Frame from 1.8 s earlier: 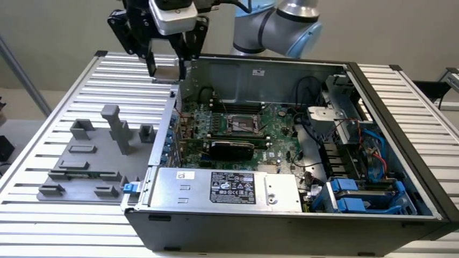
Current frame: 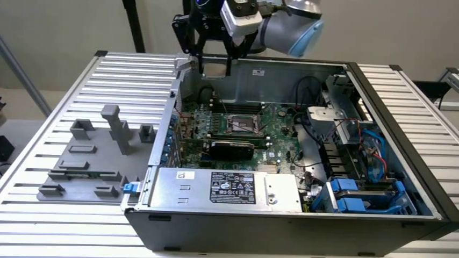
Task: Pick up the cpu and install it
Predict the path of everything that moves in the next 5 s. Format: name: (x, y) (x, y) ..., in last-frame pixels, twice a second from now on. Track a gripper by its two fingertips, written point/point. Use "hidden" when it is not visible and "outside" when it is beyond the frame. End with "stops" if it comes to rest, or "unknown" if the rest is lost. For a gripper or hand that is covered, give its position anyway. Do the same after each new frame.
square silver CPU: (214, 70) (224, 70) (235, 69) (245, 69) (248, 70) (251, 72) stops
gripper: (228, 74)/(205, 72) (238, 73)/(216, 72) (247, 72)/(225, 71) (255, 72)/(234, 70) (261, 72)/(240, 71) (262, 75)/(242, 74) stops

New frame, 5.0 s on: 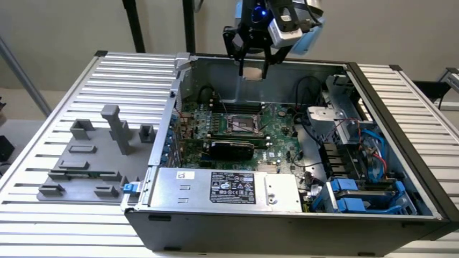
square silver CPU: (252, 73) (252, 75) (252, 76) (252, 77) (252, 79) (252, 82) (252, 84) (251, 86) (251, 87) (251, 89) (250, 91)
gripper: (263, 77)/(242, 74) (263, 78)/(243, 75) (263, 80)/(243, 76) (263, 82)/(244, 77) (262, 84)/(244, 78) (262, 87)/(245, 80) (262, 89)/(245, 81) (261, 91)/(246, 83) (261, 94)/(247, 84) (260, 96)/(247, 86) (259, 98)/(248, 87)

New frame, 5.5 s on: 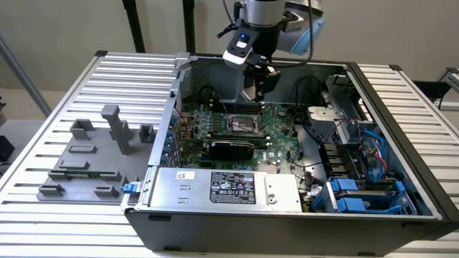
square silver CPU: (250, 93) (251, 95) (251, 97) (252, 99) (252, 100) (251, 102) (249, 104) (247, 106) (246, 109) (245, 112) (245, 114)
gripper: (258, 100)/(249, 89) (257, 102)/(249, 91) (257, 105)/(250, 93) (256, 106)/(251, 94) (255, 108)/(251, 95) (253, 109)/(250, 96) (248, 111)/(245, 99) (246, 114)/(245, 101) (244, 116)/(243, 104) (243, 119)/(242, 107) (244, 122)/(243, 110)

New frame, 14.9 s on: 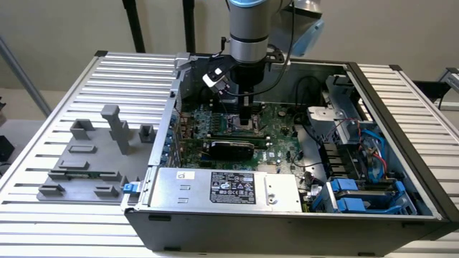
gripper: (244, 125)/(244, 113) (244, 121)/(244, 115) (244, 119)/(244, 118) (244, 118)/(244, 118) (244, 118)/(244, 118) (244, 118)/(244, 118) (249, 116)/(249, 116) (259, 110)/(259, 110) (269, 105)/(268, 105) (278, 105)/(278, 105) (283, 107)/(283, 107)

